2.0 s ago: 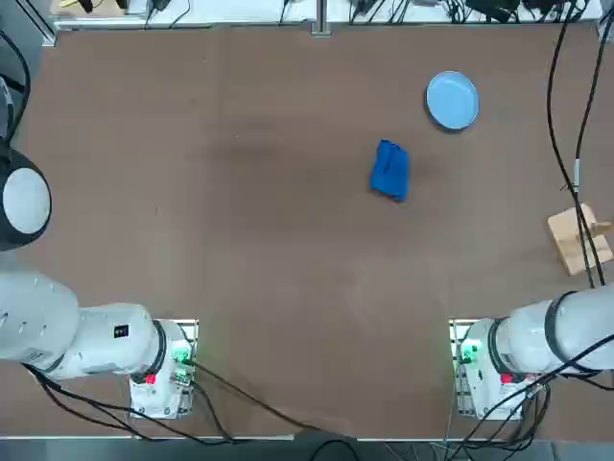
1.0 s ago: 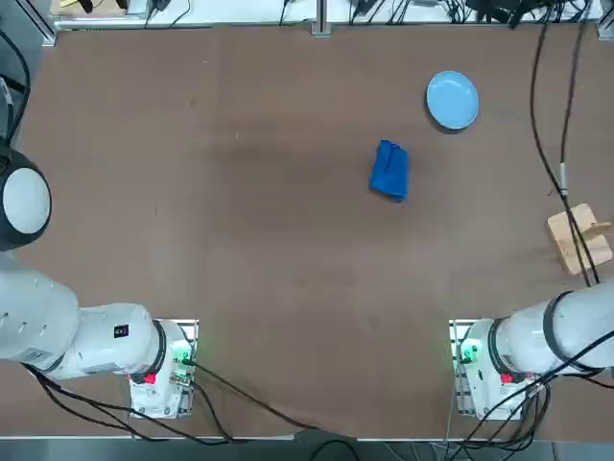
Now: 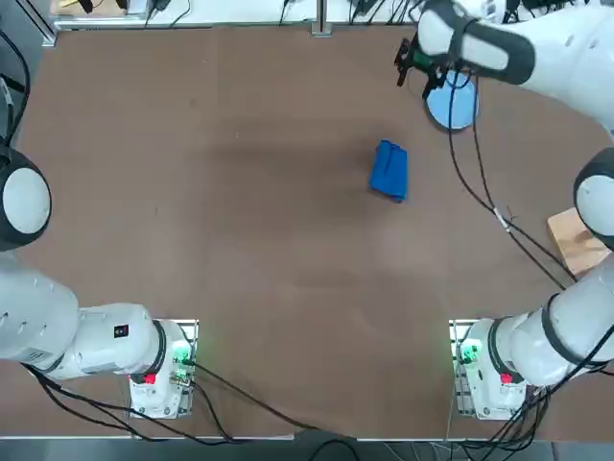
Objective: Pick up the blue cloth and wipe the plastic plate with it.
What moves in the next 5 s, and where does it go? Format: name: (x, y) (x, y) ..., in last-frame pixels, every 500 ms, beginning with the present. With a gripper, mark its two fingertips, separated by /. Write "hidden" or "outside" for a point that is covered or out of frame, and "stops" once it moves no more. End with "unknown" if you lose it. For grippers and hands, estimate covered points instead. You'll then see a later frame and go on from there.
blue cloth: (390, 171) (390, 171) (390, 171) (390, 171) (390, 171) (390, 171) (390, 171) (389, 172) (388, 171) (390, 167) (395, 150)
right gripper: (399, 85)/(425, 98) (391, 105)/(417, 117) (384, 125)/(410, 135) (376, 144)/(402, 154) (374, 153)/(400, 162) (371, 161)/(398, 170) (373, 166)/(396, 173) (380, 168)/(387, 171) (381, 166)/(387, 169) (384, 160)/(390, 163) (390, 136)/(396, 139)

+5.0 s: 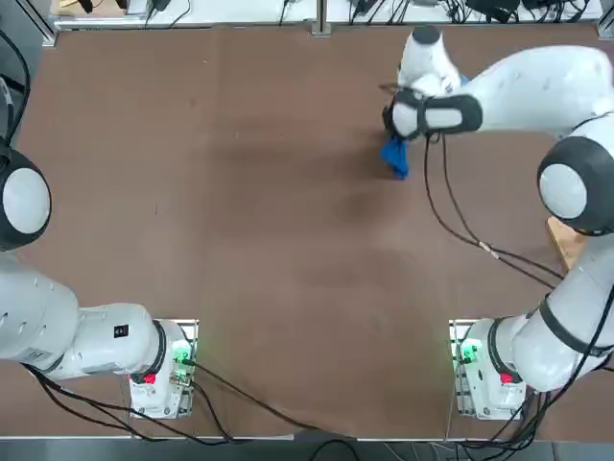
blue cloth: (395, 150) (428, 102) (449, 84) (456, 87) (463, 90) (469, 92) (466, 96) (464, 100) (463, 104) (459, 107) (449, 105)
right gripper: (390, 136)/(396, 139) (426, 83)/(432, 85) (447, 65)/(453, 68) (454, 69)/(460, 72) (462, 73)/(467, 76) (467, 77)/(473, 80) (462, 86)/(468, 89) (459, 93)/(465, 96) (458, 99)/(464, 102) (454, 103)/(460, 106) (445, 101)/(450, 104)

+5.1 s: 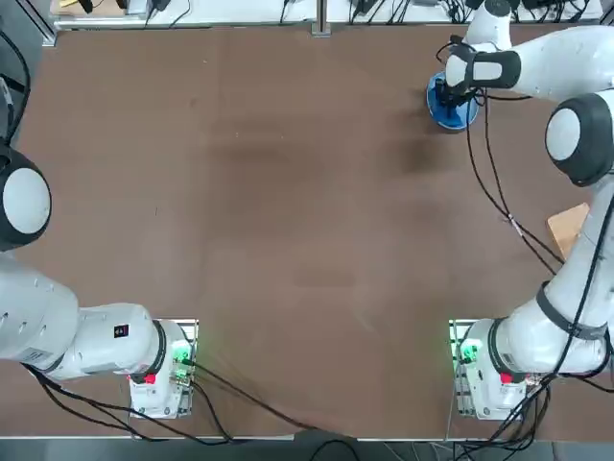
blue cloth: (447, 105) (444, 100) (451, 102) (458, 105) (457, 105) (448, 103) (445, 101) (455, 99) (462, 100) (458, 105) (455, 100)
right gripper: (442, 101)/(448, 104) (440, 92)/(446, 95) (447, 96)/(453, 99) (453, 99)/(459, 102) (452, 101)/(458, 104) (443, 101)/(449, 104) (440, 97)/(446, 100) (451, 93)/(457, 96) (458, 95)/(464, 98) (454, 101)/(460, 104) (451, 95)/(457, 98)

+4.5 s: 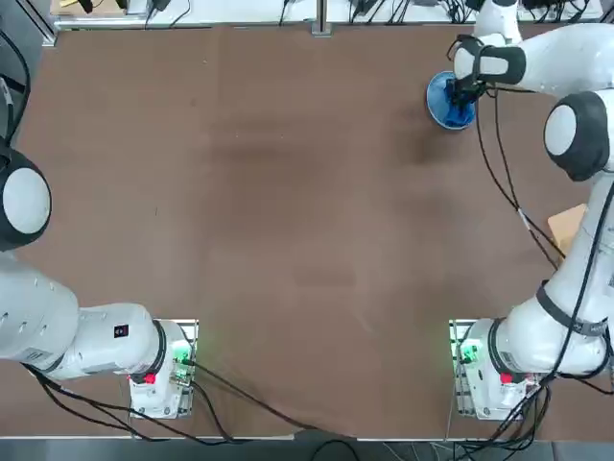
blue cloth: (458, 105) (455, 100) (453, 95) (453, 92) (460, 96) (448, 103) (442, 103) (448, 94) (458, 95) (456, 99) (450, 103)
right gripper: (454, 101)/(460, 104) (451, 95)/(457, 98) (449, 89)/(455, 92) (449, 85)/(454, 88) (455, 89)/(460, 92) (444, 99)/(450, 102) (436, 99)/(442, 102) (444, 88)/(450, 91) (453, 88)/(459, 91) (453, 93)/(458, 96) (446, 100)/(452, 103)

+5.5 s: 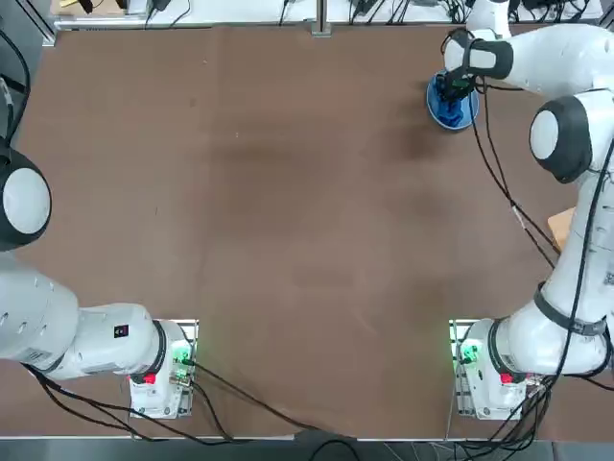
blue cloth: (447, 103) (448, 95) (455, 93) (456, 98) (449, 103) (451, 98) (454, 93) (447, 87) (429, 85) (408, 99) (405, 123)
right gripper: (442, 98)/(448, 101) (445, 88)/(450, 91) (451, 86)/(457, 89) (452, 95)/(458, 98) (446, 100)/(452, 103) (448, 92)/(453, 95) (451, 83)/(457, 86) (446, 72)/(451, 75) (428, 67)/(434, 70) (407, 80)/(412, 83) (404, 103)/(409, 106)

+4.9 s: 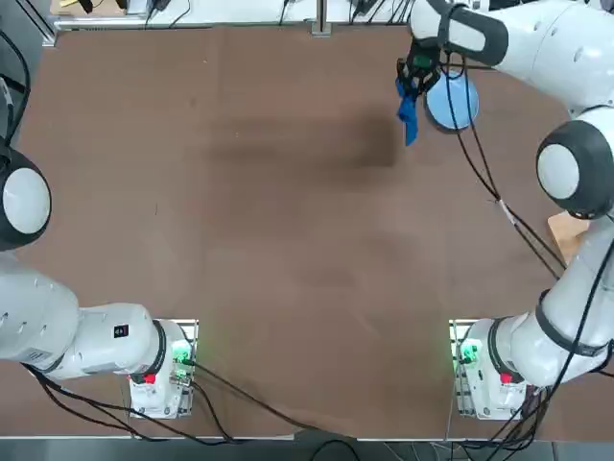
blue cloth: (407, 113) (399, 151) (401, 173) (399, 172) stops
right gripper: (406, 93)/(412, 96) (397, 133)/(403, 134) (399, 161)/(405, 163) (395, 158)/(409, 161) (397, 134)/(420, 139) (417, 100)/(442, 103) (453, 71)/(480, 73) (484, 41)/(513, 43) (502, 23)/(531, 28) outside outside

